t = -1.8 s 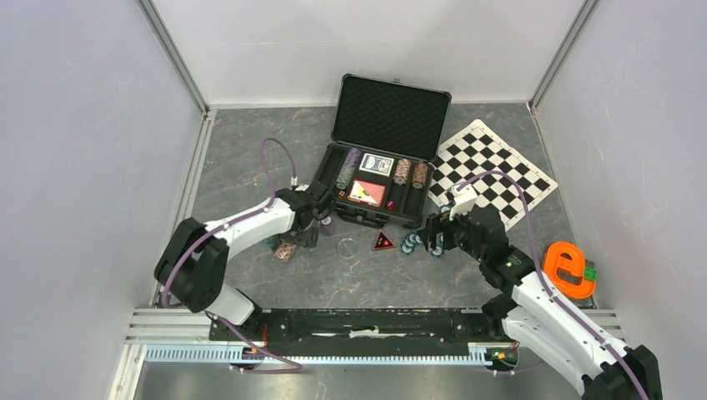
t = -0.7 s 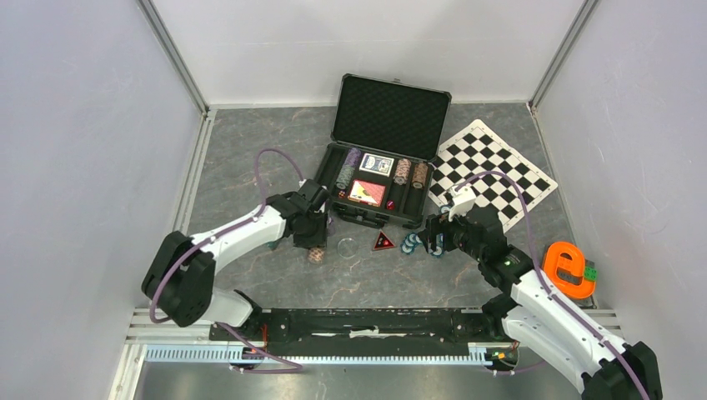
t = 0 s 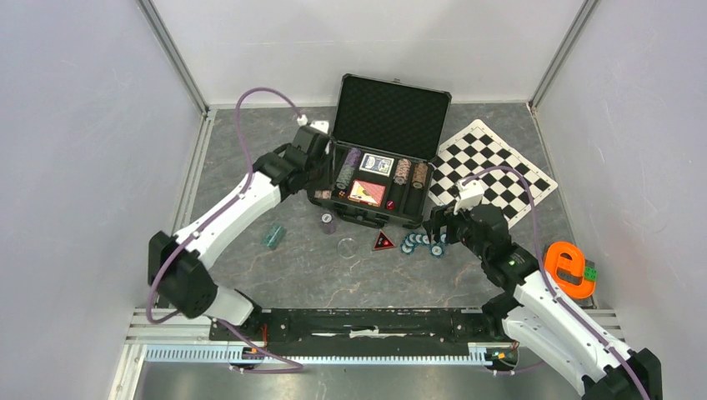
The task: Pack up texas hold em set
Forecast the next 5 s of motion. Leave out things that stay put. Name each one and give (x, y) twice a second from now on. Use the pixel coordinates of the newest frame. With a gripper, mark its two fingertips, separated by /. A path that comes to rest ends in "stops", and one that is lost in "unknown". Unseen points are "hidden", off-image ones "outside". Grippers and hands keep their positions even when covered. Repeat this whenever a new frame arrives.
orange poker chip stack: (323, 193) (324, 173) (329, 164) (333, 160) stops
left gripper: (333, 192)/(314, 191) (333, 173)/(316, 169) (338, 164)/(321, 160) (340, 160)/(323, 157) (332, 158)/(314, 157) (333, 163)/(317, 160) (335, 165)/(319, 162) (319, 180)/(299, 179) (305, 213)/(282, 207) (292, 237)/(263, 226) (288, 237)/(270, 232)

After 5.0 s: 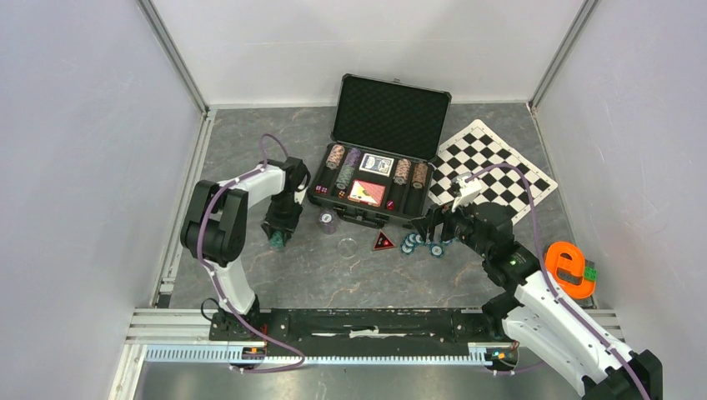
green poker chip stack: (277, 238) (292, 202) (309, 179) (322, 178) (325, 177) stops
left gripper: (286, 241)/(268, 235) (301, 201)/(284, 199) (318, 176)/(301, 176) (330, 178)/(314, 175) (334, 178)/(317, 174) (329, 164)/(321, 178) (307, 159)/(313, 193) (291, 178)/(304, 214) (278, 181)/(293, 218) (267, 178)/(283, 215) (268, 179)/(283, 217)
right gripper: (420, 234)/(439, 241) (422, 236)/(440, 241) (423, 236)/(441, 241) (424, 236)/(441, 240) (425, 235)/(442, 240) (426, 234)/(443, 238) (412, 235)/(429, 241) (362, 238)/(379, 257) (326, 239)/(345, 264) (322, 237)/(340, 261) (327, 236)/(345, 259)

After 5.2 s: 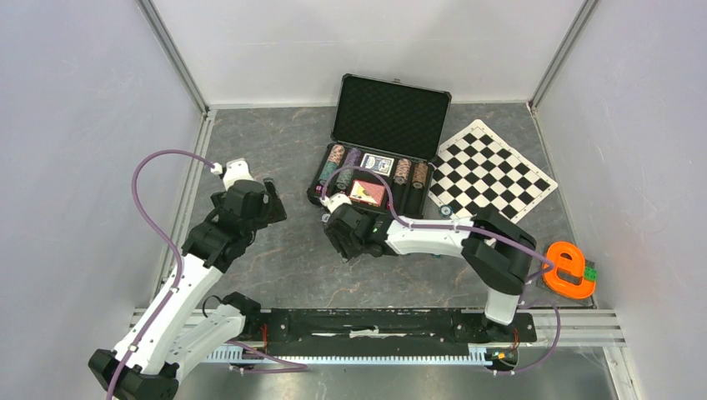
left gripper: (268, 179)/(283, 218) (276, 182)/(287, 221) (283, 184)/(292, 225) (290, 187)/(297, 228) (291, 189)/(301, 229) stops
right gripper: (329, 235)/(347, 259) (334, 210)/(353, 225) (339, 184)/(359, 192) (349, 185)/(368, 192) (358, 215)/(375, 230) (356, 229)/(371, 246) (349, 230)/(366, 246) (347, 229)/(365, 245) (351, 228)/(365, 245) (356, 227)/(367, 245) (361, 227)/(369, 242)

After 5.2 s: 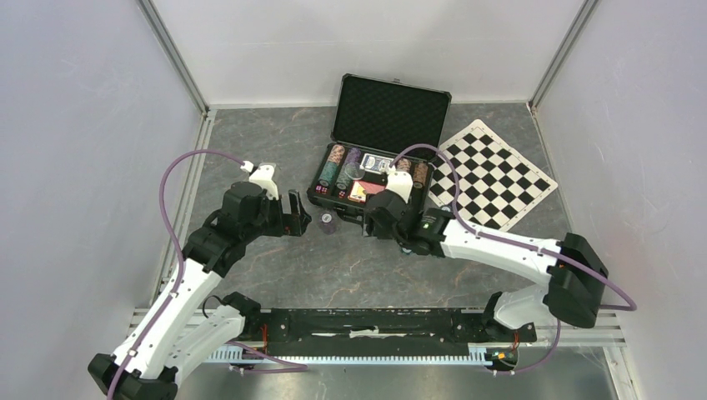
left gripper: (293, 190)/(305, 231) (293, 190)/(304, 230) (294, 189)/(304, 230) (295, 189)/(305, 230) (296, 190)/(306, 230) (302, 189)/(318, 227) (307, 198)/(327, 230) (313, 217)/(331, 239) (322, 221)/(337, 235) (321, 219)/(337, 230) (320, 218)/(336, 229)
right gripper: (365, 227)/(373, 236) (364, 200)/(376, 209) (363, 173)/(379, 181) (379, 191)/(395, 201) (395, 209)/(411, 222) (407, 226)/(423, 235) (417, 237)/(433, 245) (421, 241)/(438, 247) (419, 239)/(436, 246) (417, 222)/(435, 235) (426, 191)/(445, 219)

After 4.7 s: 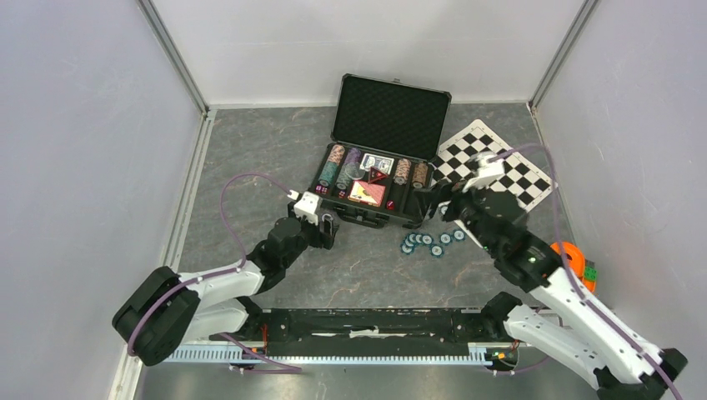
purple poker chip stack: (328, 222) (328, 222) (328, 222) (328, 222) (328, 222) (328, 222) (328, 222) hidden (344, 229) (358, 230) (374, 228)
left gripper: (320, 218)/(336, 229) (320, 218)/(336, 229) (320, 218)/(336, 228) (321, 219)/(337, 229) (322, 219)/(338, 229) (321, 218)/(335, 227) (321, 218)/(335, 226) (324, 217)/(336, 227) (338, 216)/(340, 230) (359, 219)/(354, 231) (378, 221)/(370, 230)
right gripper: (415, 196)/(435, 218) (437, 187)/(454, 220) (434, 186)/(451, 219) (435, 186)/(452, 219) (443, 187)/(458, 222) (444, 189)/(459, 223) (442, 192)/(456, 225) (430, 206)/(443, 234) (411, 224)/(425, 247) (388, 231)/(408, 253) (372, 236)/(395, 254)

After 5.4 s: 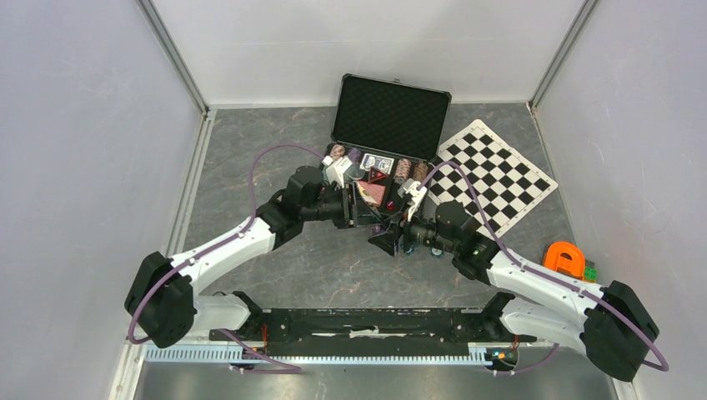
purple poker chip stack: (378, 228) (378, 228) (394, 218) (409, 208) (402, 196) (394, 200) stops
left gripper: (382, 220)/(374, 229) (383, 218)/(373, 229) (357, 214)/(345, 232) (331, 211)/(317, 235) (328, 215)/(314, 239) (333, 220)/(319, 242) (335, 220)/(320, 243) stops
right gripper: (370, 236)/(392, 252) (370, 234)/(390, 248) (386, 223)/(403, 229) (403, 212)/(417, 211) (397, 199)/(410, 199) (388, 200)/(403, 202) (387, 199)/(403, 202) (386, 194)/(405, 199) (385, 185)/(406, 191) stops

